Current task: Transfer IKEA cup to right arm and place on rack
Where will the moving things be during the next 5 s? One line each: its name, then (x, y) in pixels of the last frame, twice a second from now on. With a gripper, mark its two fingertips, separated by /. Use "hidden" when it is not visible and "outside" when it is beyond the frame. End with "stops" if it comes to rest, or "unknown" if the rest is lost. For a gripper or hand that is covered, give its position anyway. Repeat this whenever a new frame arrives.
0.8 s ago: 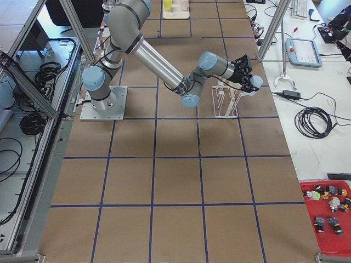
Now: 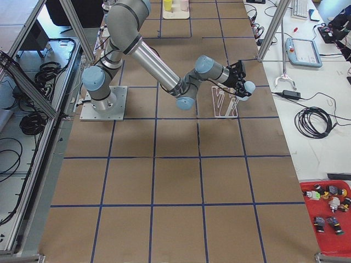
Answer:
light blue cup: (246, 90) (244, 94) (241, 98) stops
robot's right gripper: (249, 85)/(251, 95) (247, 83)/(249, 96) (248, 73)/(251, 86) (237, 52)/(240, 66) (218, 33)/(220, 47) (196, 28)/(196, 41) (184, 28)/(184, 39) stops

